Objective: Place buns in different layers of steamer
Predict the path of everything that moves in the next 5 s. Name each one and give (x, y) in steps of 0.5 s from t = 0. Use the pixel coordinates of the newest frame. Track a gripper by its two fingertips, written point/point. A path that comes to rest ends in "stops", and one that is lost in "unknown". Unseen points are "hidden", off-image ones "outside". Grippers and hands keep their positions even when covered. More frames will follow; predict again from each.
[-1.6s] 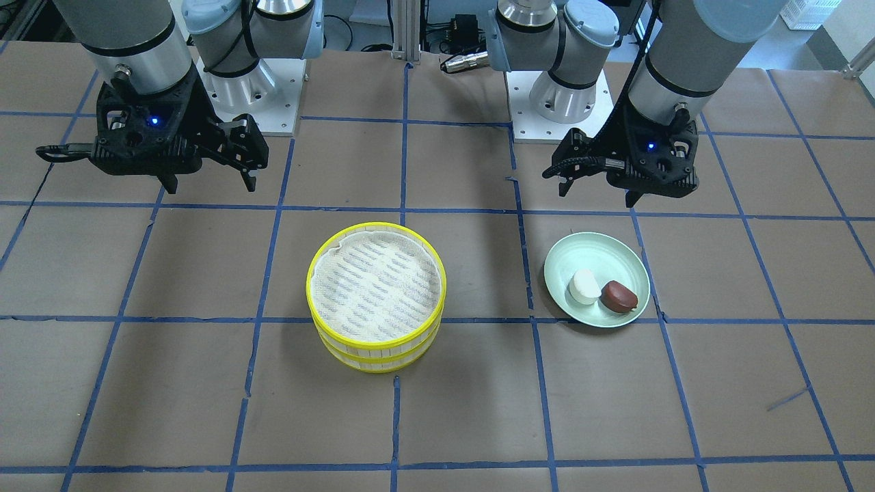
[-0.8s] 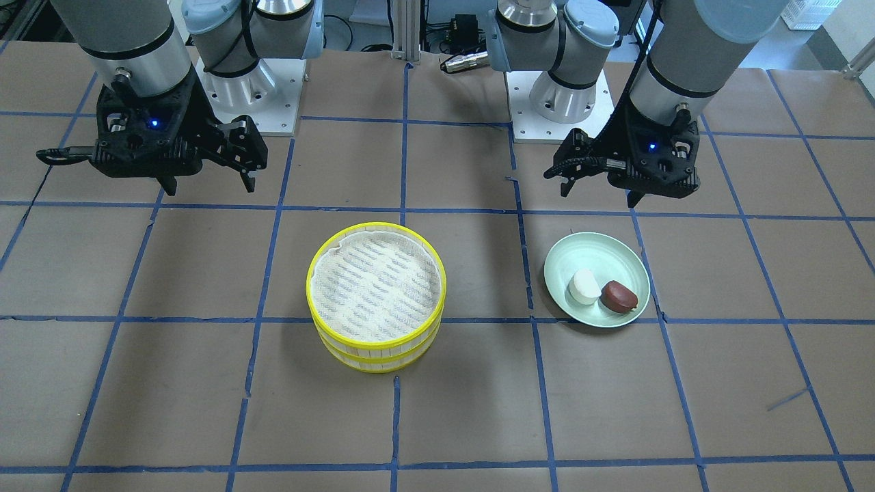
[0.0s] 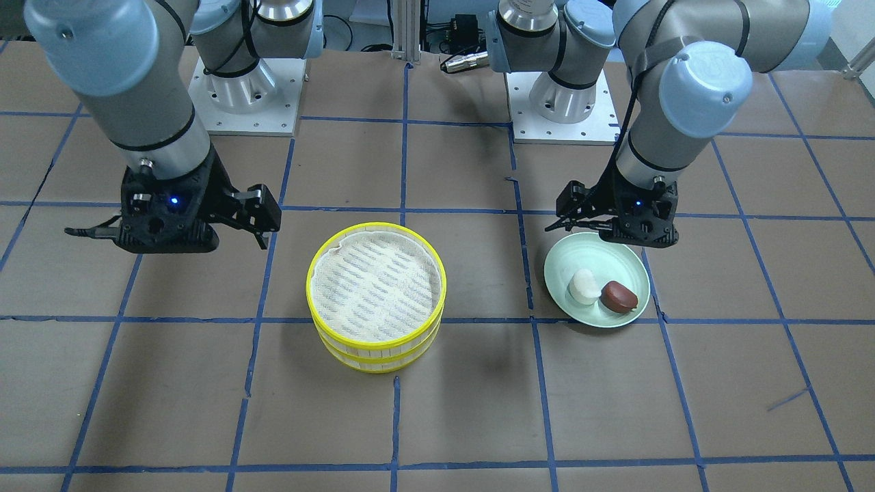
yellow-rimmed steamer layer: (376, 290) (376, 290) (376, 290) (376, 290) (377, 290) (378, 291) (353, 284) (309, 272) (264, 260) (247, 255) (249, 254)
robot's left gripper: (623, 235)/(569, 230) (614, 262)/(567, 265) (603, 271)/(559, 277) (596, 277)/(560, 282) (586, 279)/(565, 282) (579, 282)/(576, 282) (584, 275)/(582, 275) (551, 268)/(550, 269) (461, 268)/(459, 268) (404, 291)/(401, 292) (436, 294)/(397, 300)
robot's right gripper: (267, 249)/(200, 250) (320, 281)/(263, 282) (336, 281)/(285, 280) (329, 285)/(296, 284) (321, 286)/(303, 285) (312, 285)/(307, 285) (292, 275)/(287, 275) (207, 258)/(202, 258) (175, 248)/(169, 248) (163, 242)/(157, 242) (166, 241)/(160, 241)

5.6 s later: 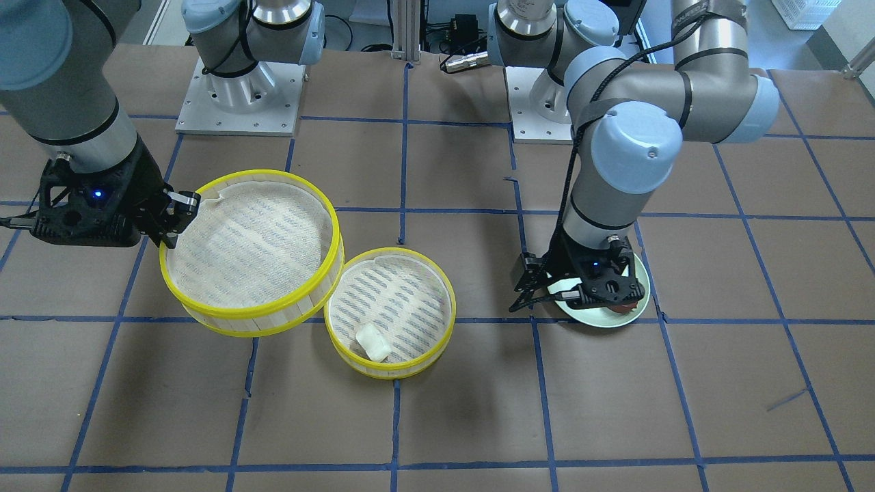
yellow-rimmed steamer layer: (252, 253) (281, 264) (313, 277) (366, 301) (383, 307) (388, 306) (391, 304) (391, 301) stops
brown bun: (619, 297) (619, 297) (619, 297) (619, 297) (619, 297) (619, 297) (613, 292) (593, 277) (573, 262) (538, 254) (497, 253)
robot's left gripper: (578, 290)/(524, 296) (616, 270)/(567, 280) (624, 266)/(577, 277) (631, 276)/(585, 288) (626, 286)/(587, 297) (612, 288)/(603, 290) (613, 286)/(610, 286) (607, 257)/(604, 257) (554, 247)/(551, 248) (526, 250)/(524, 250) (489, 240)/(487, 241)
robot's right gripper: (172, 241)/(166, 241) (182, 244)/(176, 244) (241, 261)/(235, 260) (305, 288)/(299, 287) (323, 297)/(318, 296) (324, 292)/(319, 292) (322, 285)/(317, 285) stops

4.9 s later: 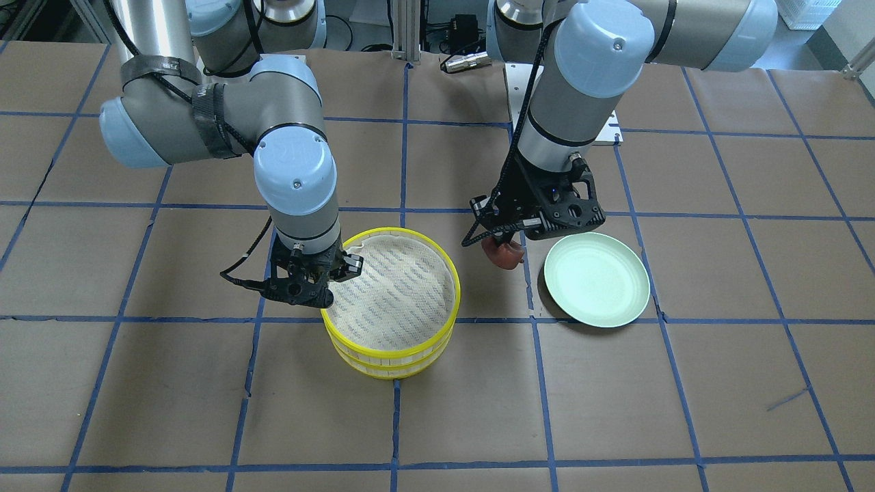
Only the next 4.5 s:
brown bun: (503, 253) (476, 255) (449, 257) (420, 261) (390, 273) (359, 284) (346, 288) stops
robot's left gripper: (500, 242)/(497, 242) (480, 236)/(478, 236) (445, 243)/(442, 243) (438, 249)/(410, 246) (471, 249)/(416, 245) (552, 242)/(496, 239) (609, 200)/(552, 203) (622, 185)/(564, 190) stops
robot's right gripper: (323, 280)/(318, 280) (324, 279)/(317, 278) (326, 279)/(276, 271) (250, 244)/(186, 238) (237, 233)/(172, 226) (239, 232)/(174, 225) (240, 231)/(174, 225) (243, 229)/(177, 223) (246, 201)/(179, 195) (239, 185)/(172, 179)

